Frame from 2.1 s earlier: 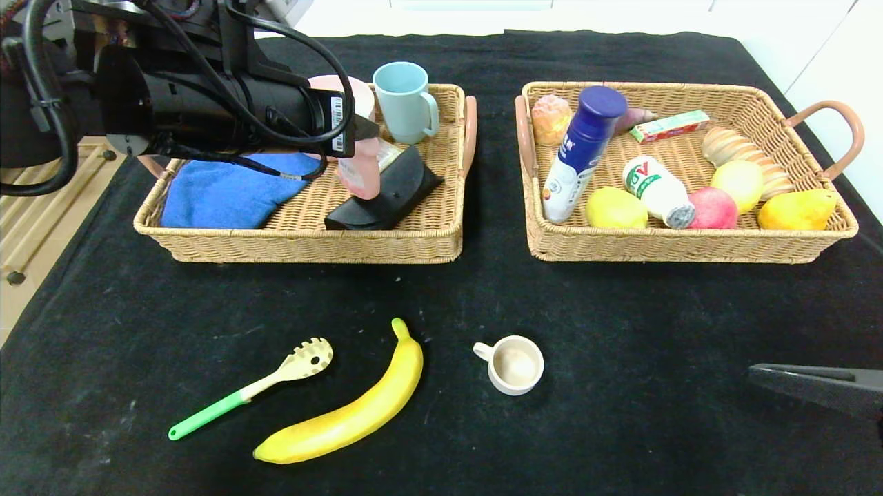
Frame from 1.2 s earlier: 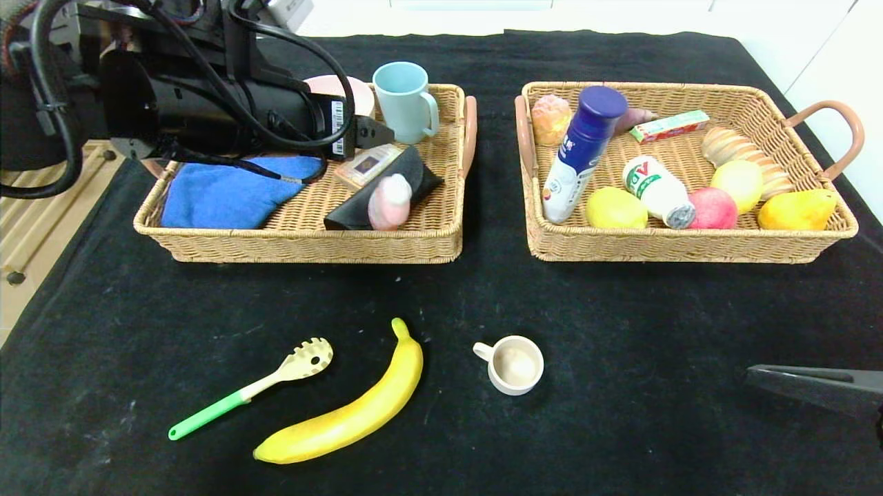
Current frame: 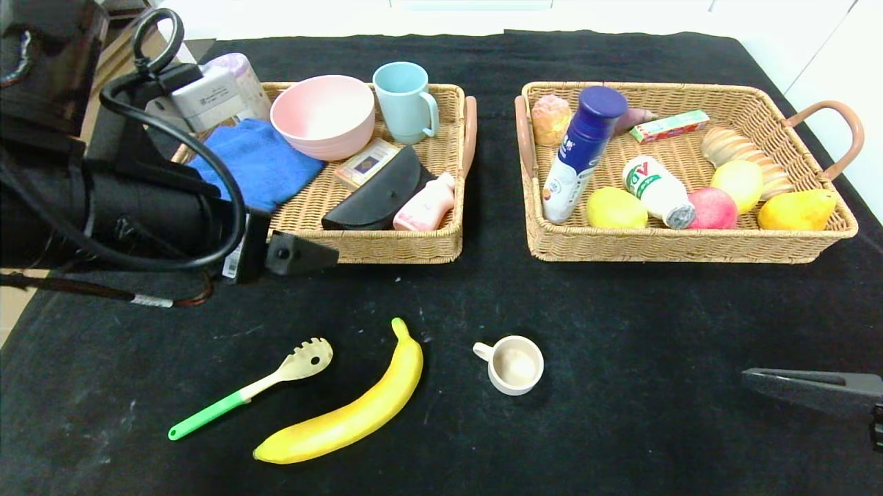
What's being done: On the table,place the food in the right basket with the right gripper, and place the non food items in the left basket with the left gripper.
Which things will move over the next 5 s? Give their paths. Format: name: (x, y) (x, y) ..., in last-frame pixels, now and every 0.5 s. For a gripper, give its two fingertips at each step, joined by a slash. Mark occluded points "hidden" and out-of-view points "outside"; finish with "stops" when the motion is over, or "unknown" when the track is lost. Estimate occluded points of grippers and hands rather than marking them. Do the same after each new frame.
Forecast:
left gripper: (339, 255)/(320, 270) (308, 339)/(289, 336) (288, 379)/(269, 363) (273, 398)/(256, 371) (257, 416)/(242, 378) (265, 414)/(243, 376) (276, 409)/(246, 374) (275, 404)/(244, 375) (260, 391)/(241, 377) (252, 383)/(241, 377) (251, 382)/(240, 376)

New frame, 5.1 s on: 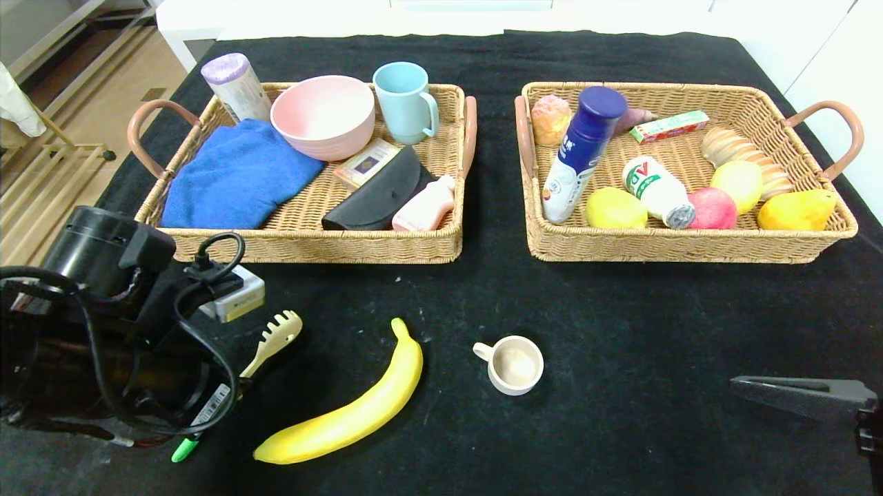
green-handled pasta spoon: (243, 380) (245, 345) (267, 250) (291, 170) (306, 136) (334, 149) (408, 198) stops
left gripper: (251, 382)/(240, 376) (252, 349)/(241, 346) (275, 259)/(267, 260) (304, 179)/(294, 184) (320, 145)/(310, 151) (336, 145)/(323, 157) (357, 146)/(338, 177) (380, 167)/(358, 198) (416, 221)/(392, 242) (461, 286)/(433, 280) (507, 351)/(475, 319)
right gripper: (731, 379)/(730, 389) (727, 379)/(726, 389) (728, 379)/(727, 389) (728, 379)/(727, 389) (727, 382)/(725, 392) (726, 383)/(724, 393) (726, 383)/(724, 393) (727, 383)/(726, 392) (736, 385)/(736, 387) (763, 417)/(769, 367) (789, 450)/(802, 347)

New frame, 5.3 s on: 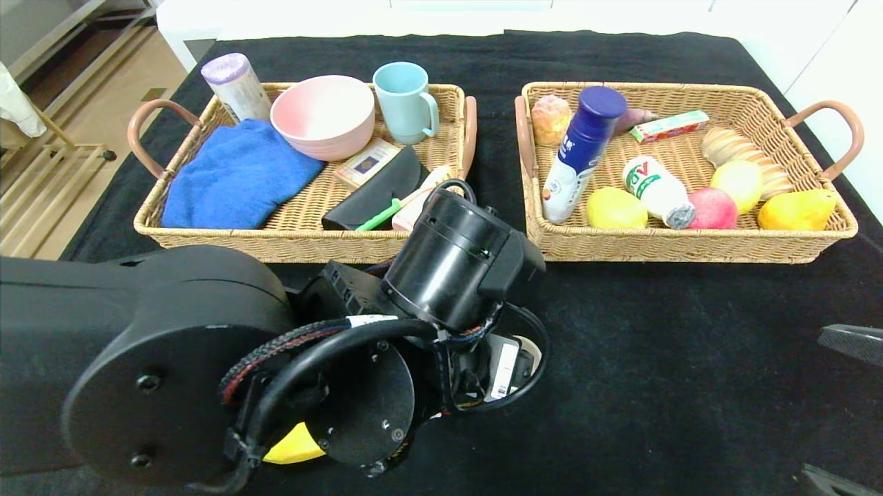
small beige cup: (513, 365) (513, 365) (513, 365) (513, 365) (513, 365) hidden hidden (499, 344) (467, 299) (426, 243) (405, 210)
left gripper: (531, 386)/(497, 339) (533, 388)/(500, 340) (535, 390)/(503, 343) (534, 390)/(504, 344) (531, 387)/(504, 349) (524, 383)/(505, 357) (524, 382)/(506, 359) (512, 364)/(493, 341) (472, 307)/(456, 296) (425, 242)/(414, 247) (403, 207)/(393, 216)
right gripper: (803, 467)/(820, 336) (797, 472)/(816, 340) (795, 474)/(812, 341) (792, 476)/(809, 344) (788, 480)/(805, 347) (784, 483)/(802, 349) (781, 486)/(802, 351) (790, 484)/(809, 346) (788, 483)/(808, 347) (784, 482)/(804, 349) (784, 445)/(800, 352)

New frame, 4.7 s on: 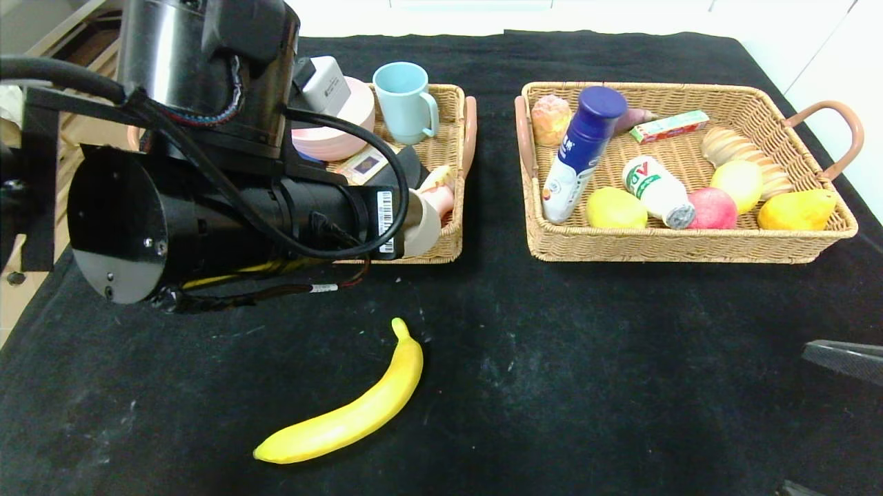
small beige cup: (413, 225) (402, 203) (391, 182) (387, 184) (385, 190) stops
left gripper: (410, 220)/(400, 230) (399, 200)/(390, 209) (389, 179)/(379, 189) (387, 181)/(375, 193) (387, 186)/(371, 200) (385, 206)/(362, 217) (378, 285)/(329, 267) (371, 363)/(296, 317) (379, 417)/(304, 352) (391, 439)/(321, 377) (385, 441)/(330, 391)
right gripper: (782, 482)/(803, 350) (786, 427)/(798, 353) (789, 371)/(793, 355) (787, 365)/(790, 357) (784, 367)/(787, 358) (781, 373)/(786, 356) (774, 398)/(793, 341) (767, 423)/(800, 325) (761, 404)/(804, 310) stops

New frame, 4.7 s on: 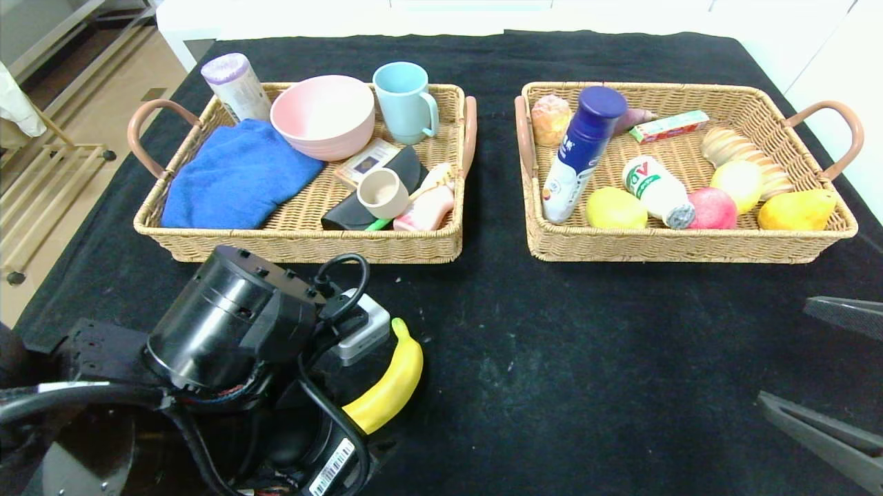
yellow banana: (355, 409) (355, 409) (353, 412) (352, 416) (379, 397) (409, 377) (443, 359) (504, 357) (565, 356) (614, 354) (614, 351)
left gripper: (395, 442)/(326, 383) (380, 441)/(332, 395) (374, 436)/(335, 400) (367, 430)/(338, 405) (404, 406)/(372, 387) (443, 379)/(409, 367) (485, 357)/(449, 350) (542, 357)/(504, 348) (600, 358)/(560, 346) (647, 359)/(603, 344) (651, 361)/(597, 340)
right gripper: (759, 394)/(804, 304) (758, 399)/(802, 310) (756, 403)/(800, 311) (755, 406)/(799, 313) (762, 389)/(809, 301) (771, 369)/(820, 288) (779, 351)/(830, 276) (785, 336)/(839, 266) (790, 321)/(848, 256) (793, 308)/(855, 248) (786, 306)/(851, 251)

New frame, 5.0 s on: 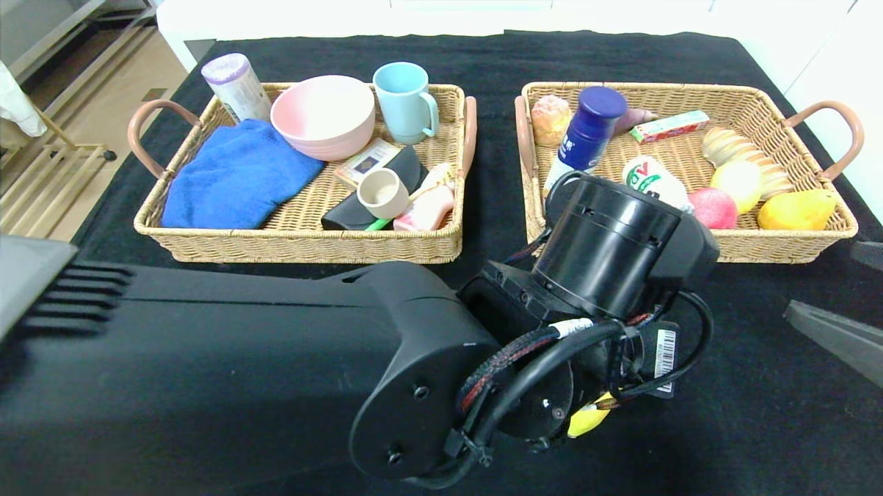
left gripper: (651, 361)/(597, 340) (642, 371)/(584, 337) (633, 382)/(570, 333) (591, 403)/(516, 337) (525, 417)/(454, 340) (487, 421)/(422, 341) (468, 422)/(405, 343) (458, 420)/(395, 340) (453, 415)/(390, 334) stops
right gripper: (786, 306)/(851, 251) (789, 306)/(853, 250) (792, 307)/(855, 250) (778, 307)/(840, 253) (743, 325)/(805, 277) (697, 334)/(745, 304) (648, 331)/(671, 325) (615, 333)/(641, 336) (594, 340)/(641, 341) (578, 346)/(640, 345) (585, 348)/(640, 346)

